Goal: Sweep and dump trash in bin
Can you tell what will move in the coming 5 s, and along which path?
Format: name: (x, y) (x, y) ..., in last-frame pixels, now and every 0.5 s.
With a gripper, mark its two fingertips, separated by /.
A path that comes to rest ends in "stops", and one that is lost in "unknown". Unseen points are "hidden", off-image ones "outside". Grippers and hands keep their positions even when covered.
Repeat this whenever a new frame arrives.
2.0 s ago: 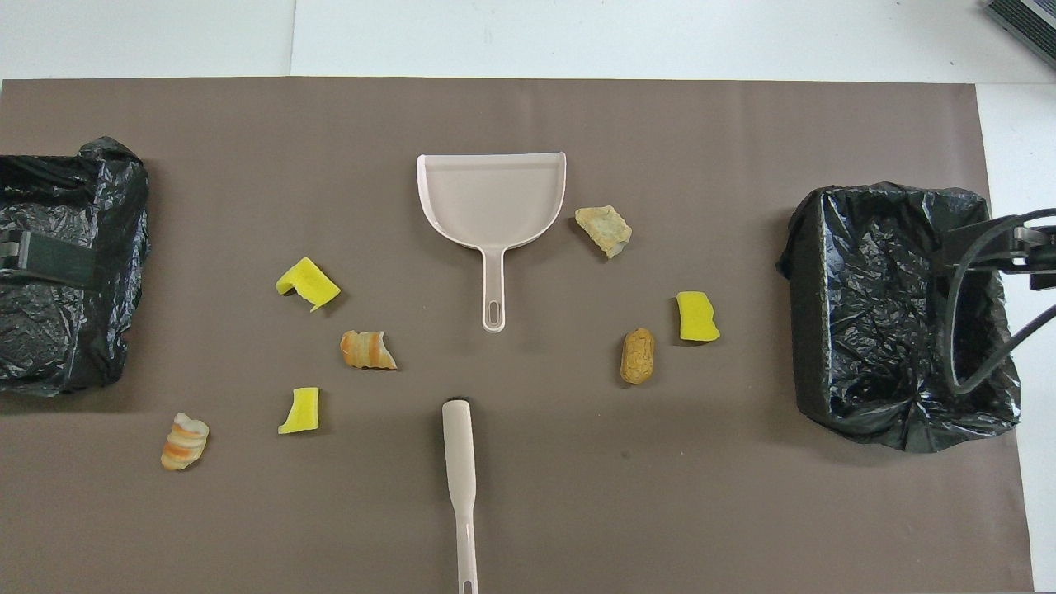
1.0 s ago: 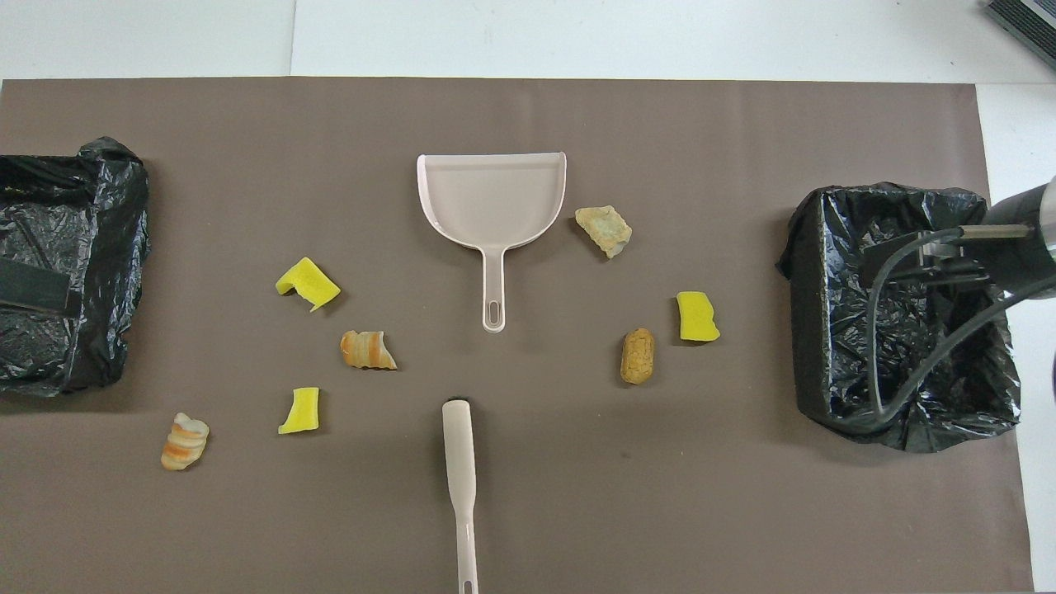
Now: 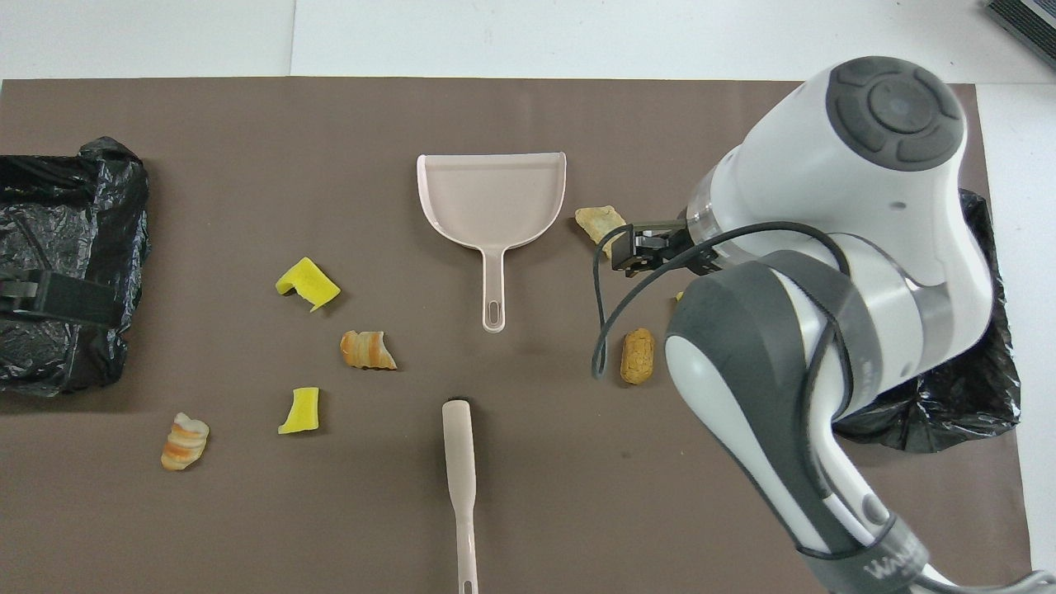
beige hand brush: (462, 490) (462, 490) (462, 490) (462, 490) (462, 490) (460, 491) (454, 474) (324, 448) (201, 436) (148, 457) (167, 463)
robot's left gripper: (113, 314)/(3, 307) (288, 396)/(196, 373) (431, 498)/(355, 483) (483, 542)/(417, 539) (477, 549)/(425, 551) (471, 543)/(446, 543) (472, 518)/(453, 520) (356, 488)/(337, 494) (222, 465)/(203, 475) (167, 493)/(148, 504) (181, 506)/(161, 515)
robot's right gripper: (707, 268)/(630, 267) (668, 277)/(592, 272) (671, 275)/(595, 270) (675, 272)/(599, 268) (675, 272)/(599, 269) (675, 272)/(599, 269) (675, 272)/(599, 269) (650, 255)/(577, 256) (564, 267)/(498, 265) (526, 288)/(465, 287) (512, 283)/(488, 284)

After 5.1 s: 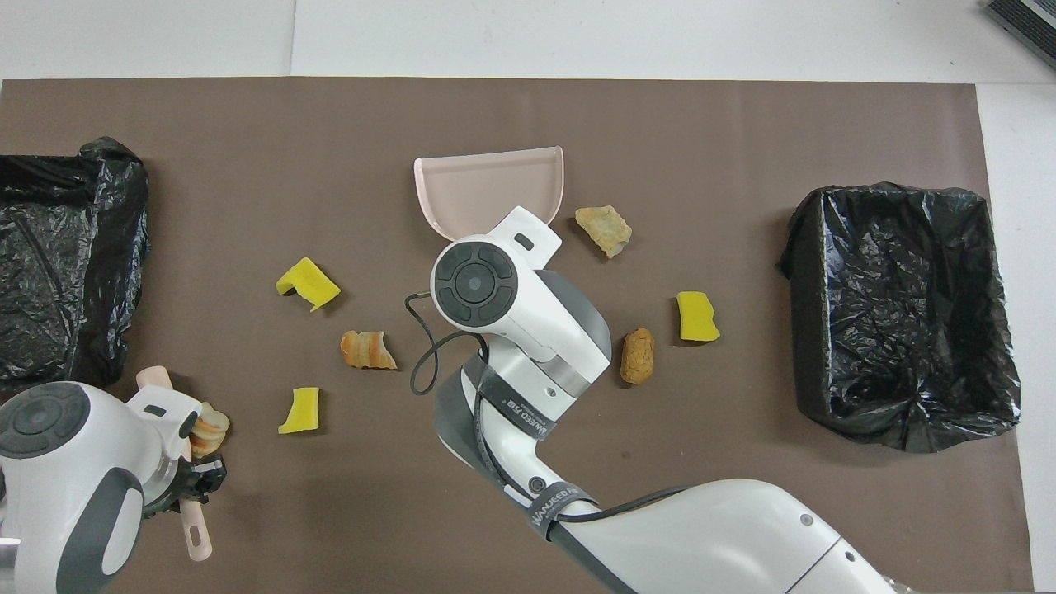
beige dustpan: (492, 216) (470, 205) (491, 263) (501, 315) (493, 333) (489, 338) (487, 342) stops
beige hand brush: (175, 459) (267, 401) (279, 368) (245, 332) (206, 309) (187, 275) (181, 233) (176, 220) (192, 281) (255, 342) (274, 374)
notched yellow sponge piece: (309, 284) (309, 284) (309, 273) (290, 253) (270, 240) (258, 234) (246, 229) (248, 232) (269, 252) (337, 292) (370, 308)
striped croissant piece: (208, 431) (302, 373) (327, 365) stops
robot's left gripper: (197, 494)/(177, 503) (286, 435)/(268, 440) (294, 410)/(275, 411) (236, 379)/(217, 377) (192, 354)/(174, 348) (152, 324)/(132, 316) (168, 274)/(150, 267) (152, 264)/(135, 257) (169, 326)/(153, 318) (238, 393)/(222, 385) (270, 410)/(253, 403)
robot's right gripper: (510, 282)/(490, 284) (514, 269)/(495, 278) (582, 285)/(572, 305) (580, 302)/(580, 324) (569, 301)/(572, 322) (571, 307)/(574, 328) (569, 311)/(572, 332) (569, 311)/(572, 332) (572, 310)/(574, 332) (574, 314)/(576, 335) (578, 319)/(580, 340)

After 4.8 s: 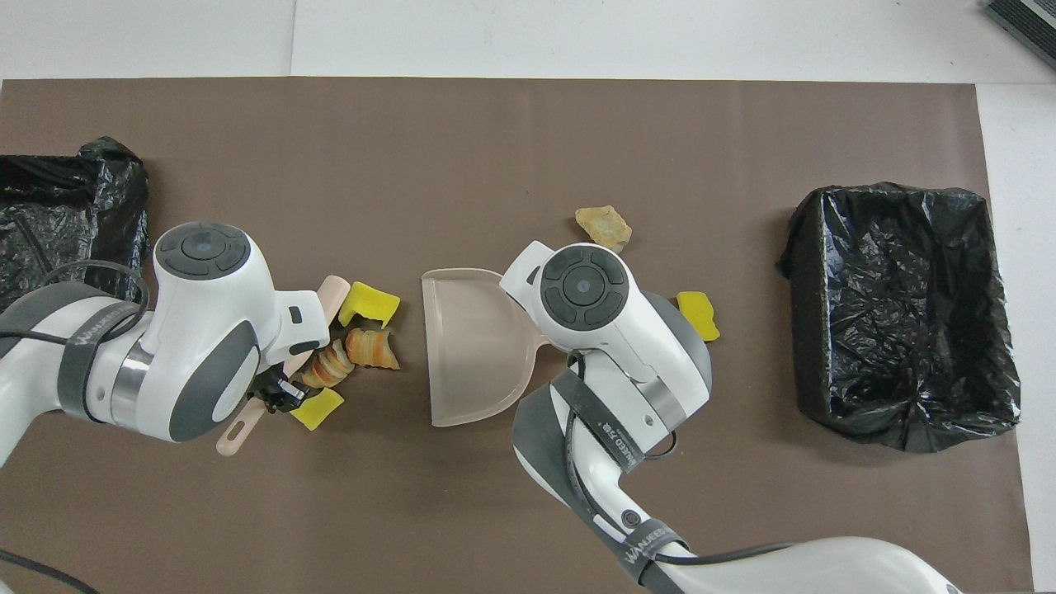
beige hand brush: (287, 361) (262, 387) (257, 409) (286, 410) (366, 395) (424, 392) (402, 405) (368, 450) (374, 455) (412, 409) (440, 359)
notched yellow sponge piece: (370, 305) (371, 310) (371, 310) (375, 307) (403, 300) (443, 289) (433, 297) (374, 323) (348, 337) (345, 334) hidden
small yellow sponge piece: (314, 408) (314, 408) (314, 408) (337, 403) (371, 398) hidden hidden (414, 412) (414, 412) (439, 406) (449, 409)
cut croissant piece: (371, 348) (371, 348) (371, 348) (385, 344) (439, 325) (493, 315) (500, 323) stops
striped croissant piece: (327, 365) (327, 365) (327, 365) (344, 359) (401, 354) hidden (467, 363) stops
robot's left gripper: (269, 403)/(253, 395) (249, 433)/(229, 428) (246, 468)/(225, 473) (297, 444)/(278, 449) (365, 436)/(347, 435) (434, 446)/(417, 442) (402, 449)/(383, 448) (377, 496)/(358, 499) (388, 496)/(370, 503) (437, 446)/(421, 453) (472, 389)/(455, 397)

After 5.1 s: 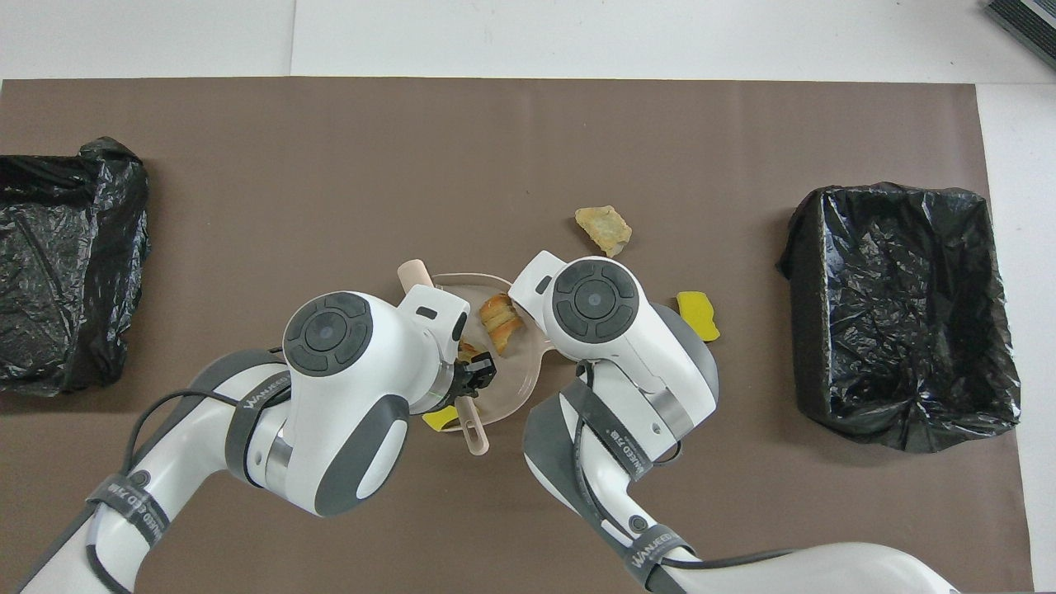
beige dustpan: (493, 350) (493, 350) (493, 350) (493, 350) (493, 350) (493, 350) (500, 339) (545, 304) (660, 254) (825, 207) (954, 259)
beige hand brush: (442, 353) (317, 336) (286, 372) (353, 384) (420, 387) (418, 357) (412, 355) (405, 425) (440, 504) (454, 530) (451, 530)
notched yellow sponge piece: hidden (345, 332) (347, 332) (400, 346) (460, 344) (466, 340) (460, 326) (501, 294) (608, 242) (763, 191) (889, 241)
small yellow sponge piece: (449, 409) (449, 409) (449, 409) (449, 409) (470, 404) (473, 401) (478, 391) (528, 363) (631, 319) (773, 275) (891, 321)
cut croissant piece: (500, 323) (500, 323) (500, 323) (500, 323) (503, 323) (505, 323) (510, 314) (556, 279) (669, 235) (829, 194) (956, 243)
striped croissant piece: (467, 363) (467, 363) (467, 363) (467, 363) (495, 369) (505, 371) (511, 360) (559, 328) (667, 287) (818, 248) (942, 295)
robot's left gripper: (467, 386)/(450, 393) (338, 374)/(320, 379) (292, 412)/(274, 413) (355, 426)/(338, 424) (453, 440)/(436, 438) (428, 394)/(410, 395) (428, 397)/(409, 399) (418, 465)/(398, 466) (455, 557)/(437, 559) (463, 580)/(446, 583) (461, 580)/(443, 583)
robot's right gripper: (581, 323)/(583, 343) (581, 323)/(583, 343) (581, 322)/(583, 343) (581, 322)/(583, 343) (581, 322)/(583, 343) (581, 322)/(583, 343) (587, 312)/(589, 333) (637, 271)/(640, 293) (768, 231)/(770, 254) (960, 209)/(956, 234) outside

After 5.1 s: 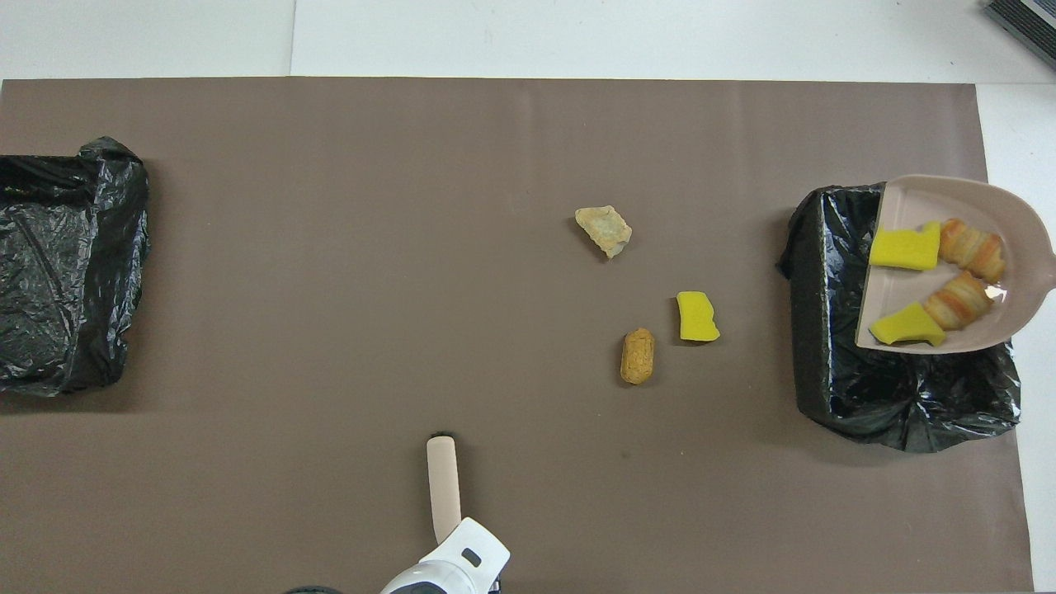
beige dustpan: (970, 266) (999, 314) (1008, 305) (950, 267) (742, 214) (588, 204) (483, 225) (450, 235) stops
notched yellow sponge piece: (904, 248) (855, 289) (848, 292) (848, 292) hidden (848, 292) stops
small yellow sponge piece: (906, 327) (863, 361) (863, 358) (863, 358) hidden (863, 358) stops
cut croissant piece: (972, 249) (907, 282) (891, 278) (893, 280) hidden (893, 280) stops
striped croissant piece: (957, 300) (895, 328) (874, 317) hidden hidden (874, 317) stops
robot's left gripper: (461, 580)/(443, 583) (455, 570)/(430, 570) (494, 542)/(430, 541) (403, 407)/(329, 399) (225, 290)/(142, 276) (115, 284)/(11, 270) (108, 285)/(4, 271) (103, 284)/outside (101, 287)/outside (111, 290)/(7, 276) (121, 295)/(18, 281)
robot's right gripper: outside outside outside outside (847, 273)/(828, 291) (645, 279)/(623, 288) (493, 310)/(472, 311) (458, 313)/(415, 311) (462, 372)/(396, 368) (443, 515)/(376, 510) outside/(413, 584)

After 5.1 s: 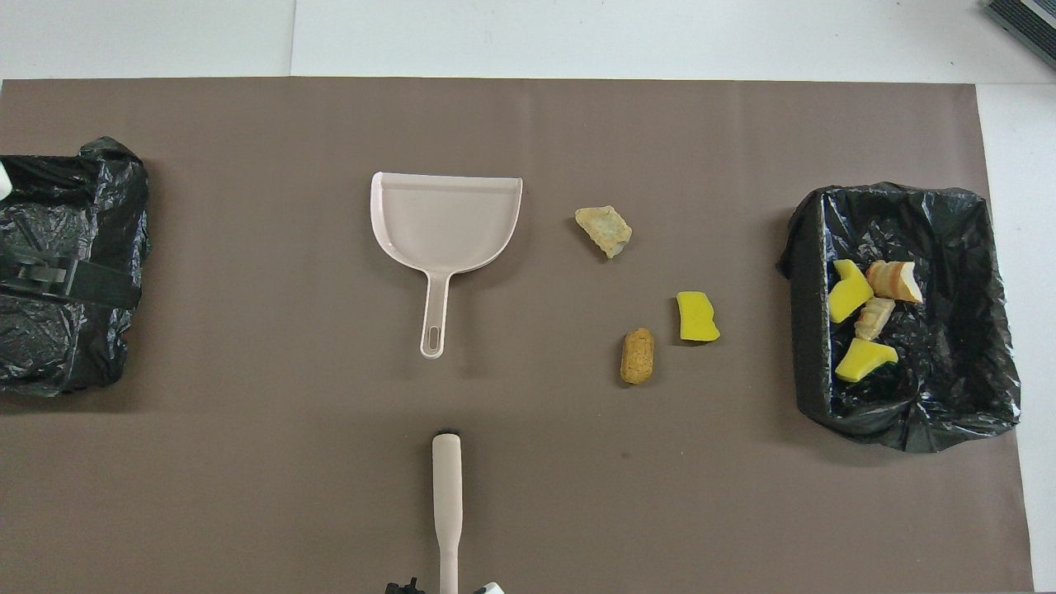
beige dustpan: (444, 238) (444, 238) (444, 238) (444, 238) (444, 238) (444, 238) (434, 234) (411, 300) (442, 344) (456, 354) (452, 351)
beige hand brush: (447, 521) (447, 521) (463, 521) (523, 503) (632, 447) (729, 382) (735, 385) (682, 397) (632, 387) (574, 384) (523, 401)
squarish yellow sponge piece: (696, 317) (696, 317) (696, 317) (696, 317) (696, 317) (696, 317) (695, 317) (649, 327) (606, 317) (546, 314) (478, 333)
brown nugget: (637, 356) (637, 356) (637, 356) (637, 356) (637, 356) (637, 356) (637, 356) (628, 356) (591, 358) (531, 355) (469, 380)
robot's left gripper: (123, 295)/(20, 281) (189, 287)/(93, 270) (398, 315)/(323, 303) (456, 312)/(394, 301) (460, 305)/(401, 296) (452, 298)/(417, 292) (409, 298)/(390, 289) (341, 339)/(331, 319) (374, 377)/(370, 355) stops
robot's right gripper: outside/(415, 584) (478, 592)/(425, 582) (459, 584)/(441, 580) (509, 561)/(491, 556) (638, 509)/(619, 506) (749, 422)/(730, 422) (749, 428)/(732, 429) (694, 444)/(677, 444) (640, 432)/(624, 428) (576, 434)/(559, 433) (543, 448)/(527, 449)

